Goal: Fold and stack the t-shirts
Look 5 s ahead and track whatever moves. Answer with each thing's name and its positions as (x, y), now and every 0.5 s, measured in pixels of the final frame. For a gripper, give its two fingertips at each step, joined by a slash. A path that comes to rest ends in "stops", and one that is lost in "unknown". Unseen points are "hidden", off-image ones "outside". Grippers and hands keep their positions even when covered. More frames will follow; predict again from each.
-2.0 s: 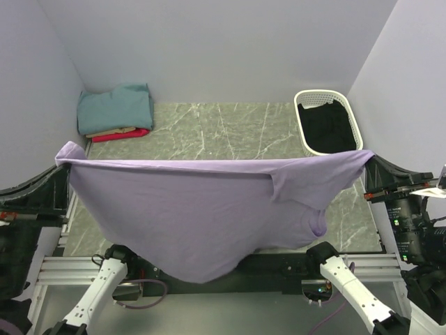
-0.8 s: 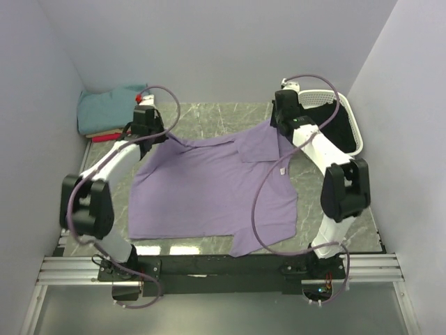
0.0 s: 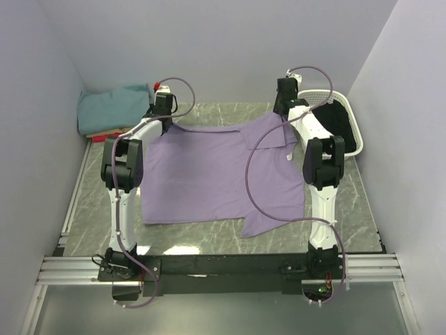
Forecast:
robot's left gripper: (160, 121)/(161, 121) (159, 125)/(170, 125) (153, 122)/(173, 123) (152, 119)/(170, 118) (159, 121)/(176, 121) (163, 122)/(172, 122) (162, 121)/(170, 121) (162, 121)/(170, 122) (163, 121)/(170, 122) (163, 122)/(170, 122) (160, 122)/(160, 122)
robot's right gripper: (282, 110)/(282, 110) (284, 110)/(284, 110) (277, 114)/(284, 116) (274, 116)/(281, 118) (271, 118)/(278, 120) (272, 119)/(276, 120) (279, 138)/(286, 141) (281, 131)/(288, 135) (280, 135)/(287, 138) (283, 138)/(283, 138) (283, 129)/(283, 129)

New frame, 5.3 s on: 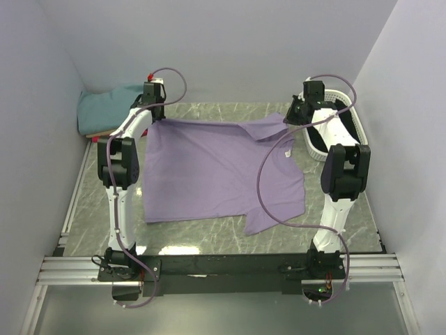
purple t-shirt: (225, 171) (226, 176) (226, 179) stops
robot's left gripper: (156, 116)/(157, 116) (155, 132)/(156, 132) (161, 137)/(164, 137) (160, 138)/(166, 138) (163, 139)/(172, 140) (162, 143)/(171, 144) (163, 149)/(170, 150) (160, 153)/(160, 153) (141, 148)/(143, 148) (135, 150)/(146, 148) (150, 138)/(161, 137)
robot's right gripper: (285, 121)/(285, 121) (289, 130)/(289, 130) (292, 137)/(292, 137) (292, 141)/(292, 141) (292, 140)/(292, 140) (291, 140)/(291, 140) (291, 140)/(291, 140) (290, 141)/(290, 141) (292, 144)/(292, 144) (293, 146)/(297, 147) (292, 143)/(298, 145)

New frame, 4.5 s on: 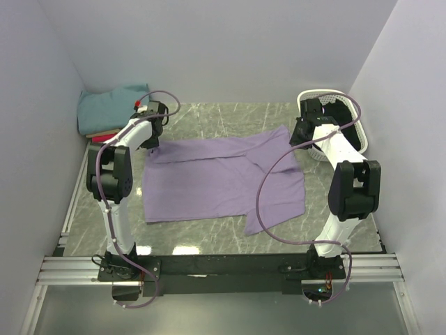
robot's left gripper: (135, 149)/(147, 148) (150, 138)/(162, 137) (151, 145)/(162, 145) (148, 146)/(156, 146) (146, 147)/(146, 147) (140, 152)/(141, 151) (138, 148)/(145, 145) (158, 134)/(166, 130) (158, 147)/(167, 144) (153, 148)/(163, 145) (152, 146)/(163, 142)
robot's right gripper: (293, 145)/(297, 147) (292, 143)/(297, 145) (290, 143)/(295, 145) (288, 145)/(293, 147) (286, 146)/(292, 148) (284, 152)/(289, 153) (280, 138)/(285, 140) (269, 138)/(274, 140) (277, 140)/(280, 142) (288, 139)/(291, 140) (289, 136)/(294, 138)

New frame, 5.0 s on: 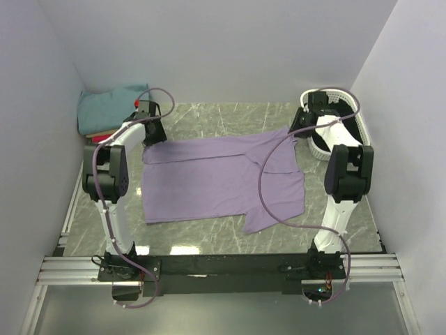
purple t-shirt: (226, 179) (226, 179) (226, 179) (226, 179) (226, 179) (227, 179) (229, 177) (235, 178) stops
robot's left gripper: (153, 144)/(163, 141) (152, 164)/(163, 157) (144, 190)/(154, 181) (142, 206)/(151, 194) (139, 214)/(149, 202) (156, 199)/(156, 199) (167, 179)/(168, 178) (191, 186)/(202, 184) (156, 178)/(176, 168) (151, 159)/(165, 147) (153, 160)/(165, 148)
robot's right gripper: (288, 133)/(293, 135) (272, 148)/(277, 149) (243, 170)/(248, 170) (242, 171)/(247, 171) (242, 173)/(248, 172) (243, 177)/(249, 177) (236, 188)/(240, 188) stops

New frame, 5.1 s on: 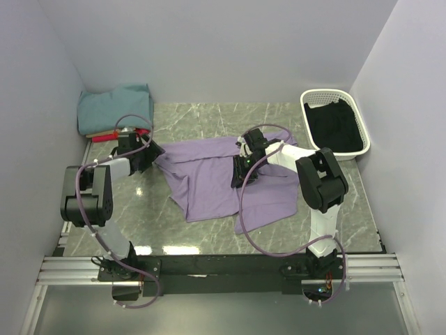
purple t-shirt: (235, 178) (235, 178) (235, 178) (233, 177) (233, 177) (233, 177) (231, 176) (227, 174) stops
robot's left gripper: (152, 163)/(164, 150) (153, 162)/(162, 151) (153, 162)/(156, 159) (140, 150)/(141, 149) (144, 164)/(154, 154) (153, 163)/(155, 161) (150, 155)/(150, 155) (133, 151)/(133, 151) (117, 165)/(133, 155) (157, 180)/(172, 171) (158, 197)/(168, 186)

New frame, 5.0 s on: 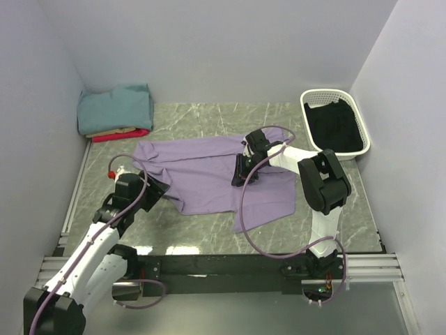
robot's left gripper: (158, 197)/(168, 186) (154, 204)/(164, 191) (157, 200)/(165, 190) (161, 196)/(166, 189) (163, 192)/(163, 192) (146, 177)/(146, 177) (131, 209)/(137, 204) (148, 194)/(157, 187) (159, 189)/(168, 184) (160, 195)/(169, 191) (153, 196)/(159, 193)
robot's right gripper: (234, 186)/(239, 187) (234, 186)/(239, 187) (234, 186)/(238, 186) (234, 185)/(238, 186) (234, 185)/(238, 186) (234, 185)/(238, 186) (234, 186)/(238, 186) (243, 186)/(248, 186) (252, 181)/(259, 181) (274, 188)/(282, 189) (277, 202)/(284, 204)

